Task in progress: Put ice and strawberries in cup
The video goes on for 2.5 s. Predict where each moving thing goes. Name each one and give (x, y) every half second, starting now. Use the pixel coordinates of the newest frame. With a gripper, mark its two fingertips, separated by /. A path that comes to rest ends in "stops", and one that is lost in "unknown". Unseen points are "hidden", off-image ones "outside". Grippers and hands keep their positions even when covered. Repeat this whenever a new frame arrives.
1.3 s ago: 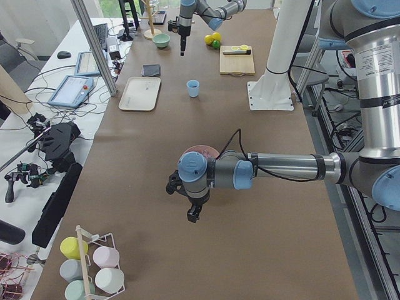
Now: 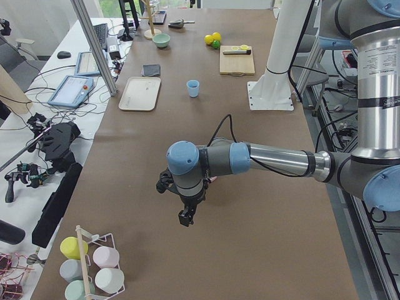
robot's right gripper: (192, 6)/outside outside outside (198, 1)/outside stops

